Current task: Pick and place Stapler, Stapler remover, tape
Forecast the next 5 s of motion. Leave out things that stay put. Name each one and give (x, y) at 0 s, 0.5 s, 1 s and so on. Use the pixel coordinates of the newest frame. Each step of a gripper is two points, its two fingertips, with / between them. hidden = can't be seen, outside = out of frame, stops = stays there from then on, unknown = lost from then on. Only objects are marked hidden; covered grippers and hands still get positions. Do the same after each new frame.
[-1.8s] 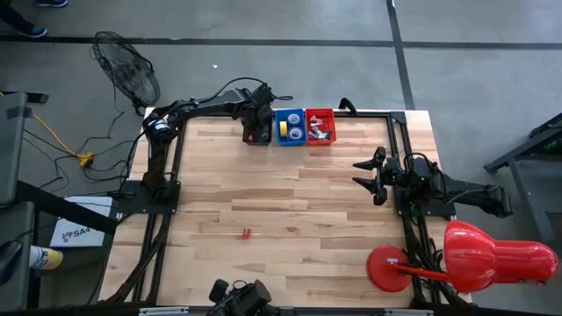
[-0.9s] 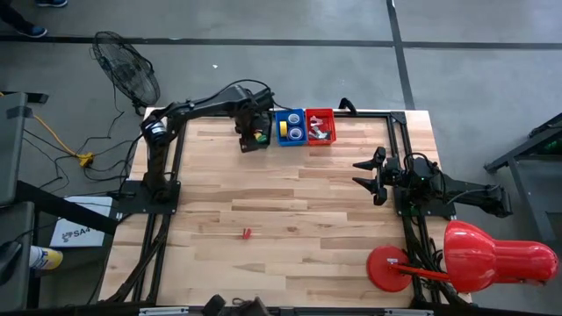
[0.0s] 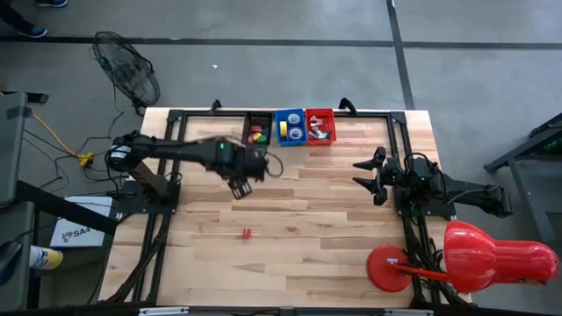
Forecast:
robot's left gripper: (232, 164)/(237, 174) (234, 200)/(244, 212) (239, 216)/(250, 226) (241, 226)/(253, 236) (242, 230)/(251, 237) (245, 232)/(248, 234) (261, 207)/(264, 209) (256, 148)/(258, 151) (256, 117)/(257, 120) (256, 115)/(257, 118) (261, 115)/(262, 118)

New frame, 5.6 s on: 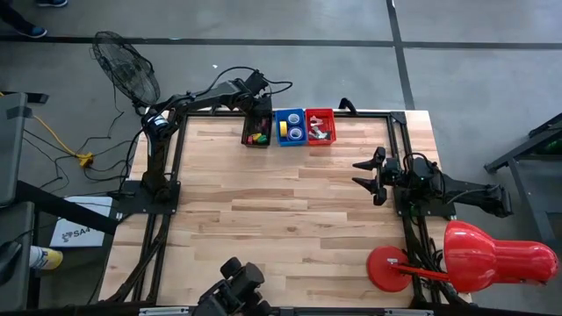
robot's left gripper: (262, 114)/(263, 121) (262, 108)/(264, 117) (276, 119)/(278, 130) (290, 147)/(292, 160) (261, 160)/(262, 173) (231, 171)/(232, 184) (223, 175)/(223, 187) (222, 177)/(223, 189) (223, 187)/(222, 198) stops

